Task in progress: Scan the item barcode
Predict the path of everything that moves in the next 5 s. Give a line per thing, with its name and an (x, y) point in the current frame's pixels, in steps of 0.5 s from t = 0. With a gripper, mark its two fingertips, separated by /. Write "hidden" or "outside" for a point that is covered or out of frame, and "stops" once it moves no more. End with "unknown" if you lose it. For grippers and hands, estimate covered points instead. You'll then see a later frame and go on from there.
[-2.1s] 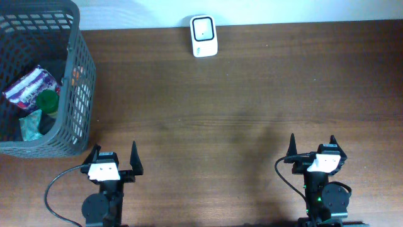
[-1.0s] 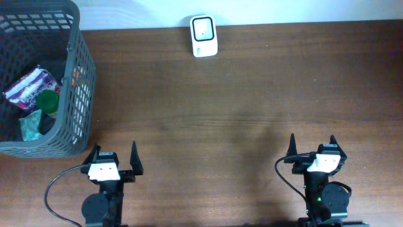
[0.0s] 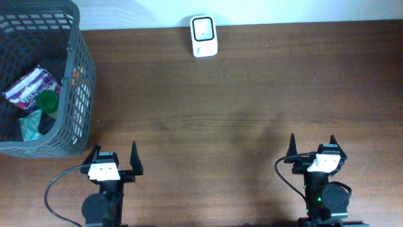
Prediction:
purple printed pack: (31, 90) (31, 90) hidden hidden (31, 90) (32, 90) (33, 89) (30, 66) (50, 18) (186, 44) (221, 77)
robot's left gripper: (96, 148)/(130, 145) (118, 144)/(157, 163) (51, 111)/(118, 125) (34, 17)/(86, 19) outside/(31, 41) (8, 80)/(39, 67) (29, 82)/(43, 76) (26, 54)/(26, 54) outside (190, 32)/(190, 32) (222, 77)/(224, 77)

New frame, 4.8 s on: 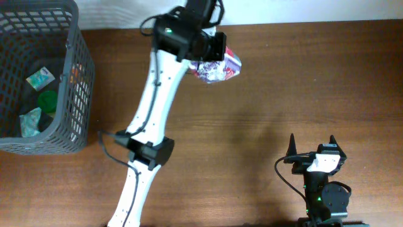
purple printed pack: (214, 62) (229, 95) (231, 102) (226, 98) (223, 95) (218, 102) (216, 107) stops
robot's left gripper: (217, 52)/(217, 52) (238, 87)/(238, 87) (224, 94)/(253, 100) (201, 61)/(233, 63) (201, 102)/(230, 100) (211, 112)/(211, 112) (190, 102)/(216, 112) (168, 61)/(200, 63) (2, 50)/(40, 29) outside/(26, 68) (22, 107)/(45, 88)

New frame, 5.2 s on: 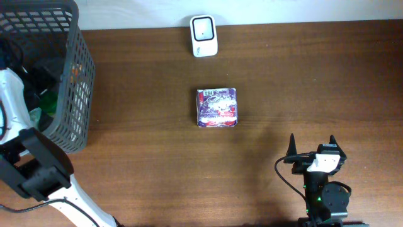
green-lidded jar: (49, 103) (49, 103) (79, 79) (129, 39) (224, 60) (256, 96) (252, 100) stops
robot's left gripper: (28, 106)/(51, 87) (39, 111)/(58, 96) (37, 103)/(52, 90) (43, 28)/(62, 16) (215, 52)/(235, 53) (249, 90)/(267, 95) (249, 63)/(277, 69) (118, 16)/(145, 10) outside/(10, 66) (37, 100)/(57, 90) (53, 111)/(72, 101)

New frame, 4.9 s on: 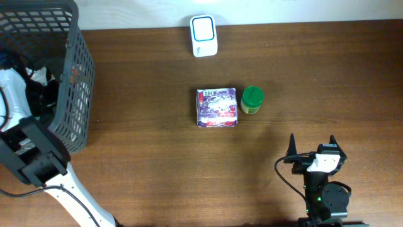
purple printed pack: (217, 108) (217, 108) (217, 108) (217, 108) (217, 108) (217, 108) (217, 108) (221, 109) (226, 109) stops
white tube with gold cap: hidden hidden hidden (44, 84) (71, 69) (115, 43) (173, 83) (195, 103) (191, 105) (186, 107) (186, 107)
robot's left gripper: (52, 111)/(72, 101) (50, 114)/(66, 103) (63, 116)/(77, 109) (63, 106)/(63, 106) (17, 44)/(17, 44) (80, 28)/(80, 28) (174, 85)/(174, 85) (195, 105)/(195, 105) (188, 88)/(212, 87) (2, 57)/(36, 34) (12, 108)/(37, 90)

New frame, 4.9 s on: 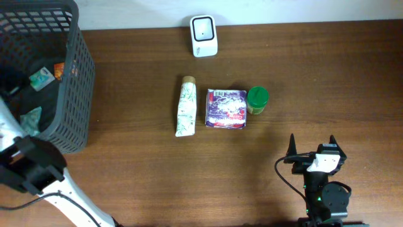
white tube with gold cap: (186, 107) (186, 107) (186, 107) (186, 107) (192, 106) (198, 106) (196, 107) stops
teal pouch: (30, 123) hidden (18, 55) (97, 56) (166, 77) (187, 105) (182, 103) stops
robot's left gripper: outside/(24, 90) (27, 139)/(48, 130) (33, 115)/(33, 115) (100, 50)/(100, 50) (161, 96)/(162, 96) (195, 111)/(198, 110) (168, 91)/(180, 87) outside/(37, 1) (35, 77)/(48, 52) (61, 74)/(67, 57) (62, 74)/(65, 64)

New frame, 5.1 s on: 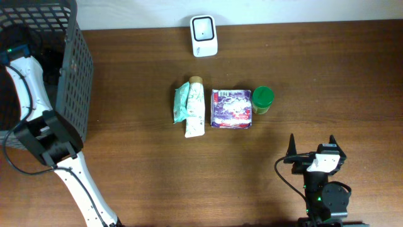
grey plastic basket: (39, 73) (39, 73) (39, 73) (42, 82) (46, 94) stops
small orange packet: hidden (64, 67) (64, 67) (69, 76) (74, 87) (75, 90) hidden hidden (69, 83) (113, 92) (169, 103)
small green tissue packet: hidden hidden (40, 75) (44, 83) (48, 94) (49, 96) hidden hidden (49, 96) stops
robot's left gripper: (65, 75)/(69, 63) (56, 87)/(56, 87) (23, 98)/(23, 98) (31, 144)/(31, 144) (17, 141)/(22, 128) (21, 90)/(35, 61) (59, 103)/(71, 80) (72, 97)/(80, 77) (71, 94)/(71, 94) (78, 65)/(78, 65) (168, 96)/(168, 96)

